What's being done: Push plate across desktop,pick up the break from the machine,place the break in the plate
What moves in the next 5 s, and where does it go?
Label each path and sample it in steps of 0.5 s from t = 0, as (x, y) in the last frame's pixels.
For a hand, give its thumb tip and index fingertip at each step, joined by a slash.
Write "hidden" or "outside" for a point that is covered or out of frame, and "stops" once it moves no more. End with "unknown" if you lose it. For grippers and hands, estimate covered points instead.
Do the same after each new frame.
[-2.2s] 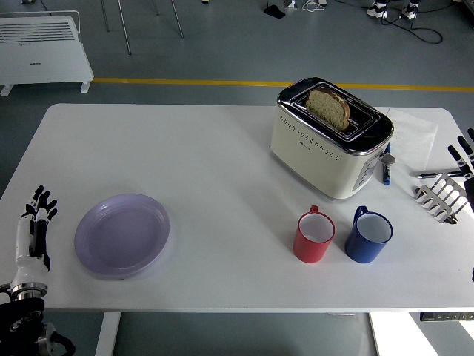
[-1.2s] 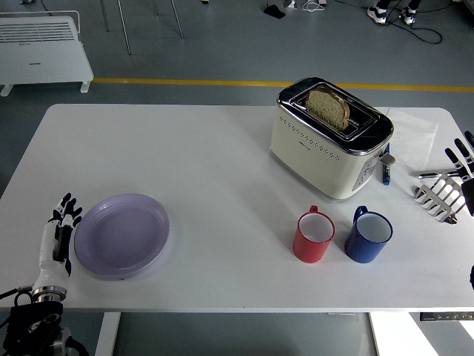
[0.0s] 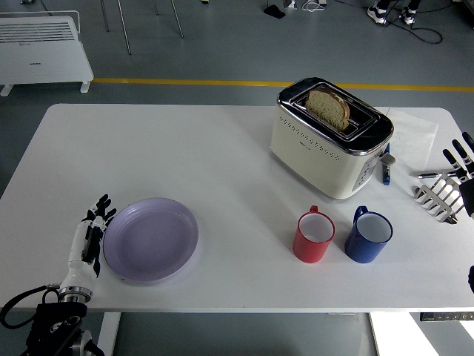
purple plate: (150, 240) (164, 244) (174, 248) (183, 252) (191, 256) (200, 258) (208, 260) (212, 261) (218, 262) (224, 263) (230, 265)
left robot hand: (100, 214)/(106, 196) (110, 216)/(119, 197) (117, 217)/(130, 199) (125, 216)/(141, 200) (136, 216)/(153, 201) (147, 211)/(165, 197) (156, 208)/(175, 196) (161, 205)/(181, 194) (167, 203)/(187, 193) (174, 201)/(195, 193) (182, 201)/(202, 193)

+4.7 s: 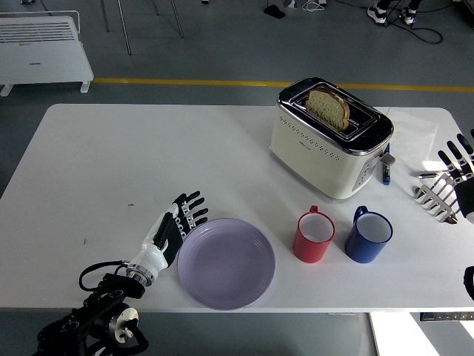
left robot hand: (178, 201)/(199, 193) (185, 201)/(205, 194) (188, 197)/(208, 188) (126, 164)/(141, 153) (44, 137)/(64, 126) (10, 130)/(33, 120) (3, 137)/(26, 127) (8, 137)/(31, 127) (18, 135)/(41, 126) (25, 133)/(48, 124) (25, 132)/(49, 123)
right robot hand: (473, 142)/(472, 131) (473, 145)/(470, 133) (473, 145)/(469, 133) (473, 119)/(469, 109) (440, 94)/(439, 68) (373, 71)/(385, 46) (334, 84)/(349, 58) (318, 95)/(330, 68) (317, 103)/(324, 79) (325, 103)/(331, 85) (325, 107)/(332, 89)

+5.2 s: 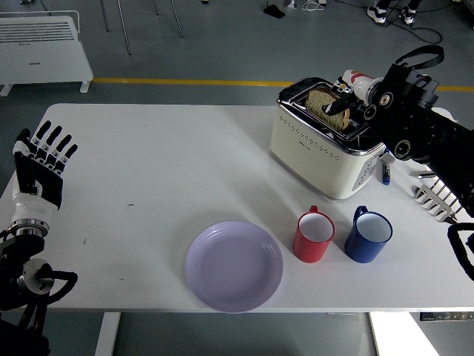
slice of bread: (325, 120) (325, 119) (323, 115) (324, 91) (328, 57) (289, 73) (266, 178) (257, 240) (249, 260) (245, 255) (240, 250)
left robot hand: (24, 132)/(48, 122) (24, 132)/(49, 122) (25, 136)/(49, 126) (26, 140)/(50, 131) (27, 142)/(50, 133) stops
right robot hand: (324, 109)/(332, 90) (327, 108)/(333, 91) (322, 103)/(327, 86) (321, 77)/(324, 59) (324, 39)/(327, 21) (290, 50)/(292, 33) (262, 154)/(258, 136) (249, 214)/(244, 199) (241, 234)/(234, 220) (236, 233)/(229, 218) (231, 235)/(219, 217)

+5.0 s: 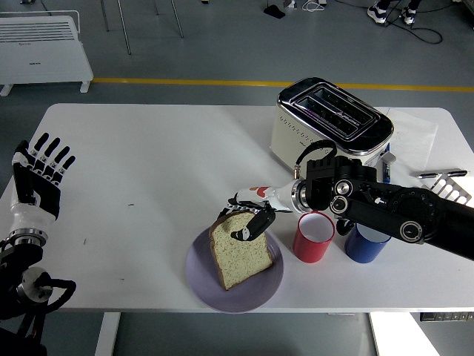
right robot hand: (231, 235)/(219, 217) (219, 210)/(207, 185) (211, 169)/(199, 139) (268, 92)/(250, 56) (384, 52)/(359, 20) (444, 72)/(427, 60) (450, 96)/(433, 88) (453, 106)/(435, 97) (456, 120)/(441, 111) (453, 133)/(439, 124) (454, 138)/(441, 129)

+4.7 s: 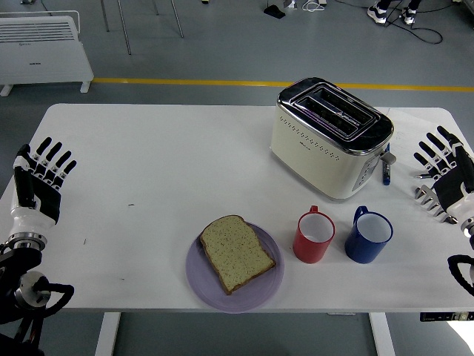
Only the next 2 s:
left robot hand: (25, 147)/(49, 139) (27, 148)/(51, 141) (28, 144)/(53, 137) (34, 135)/(59, 129) (41, 132)/(67, 128)

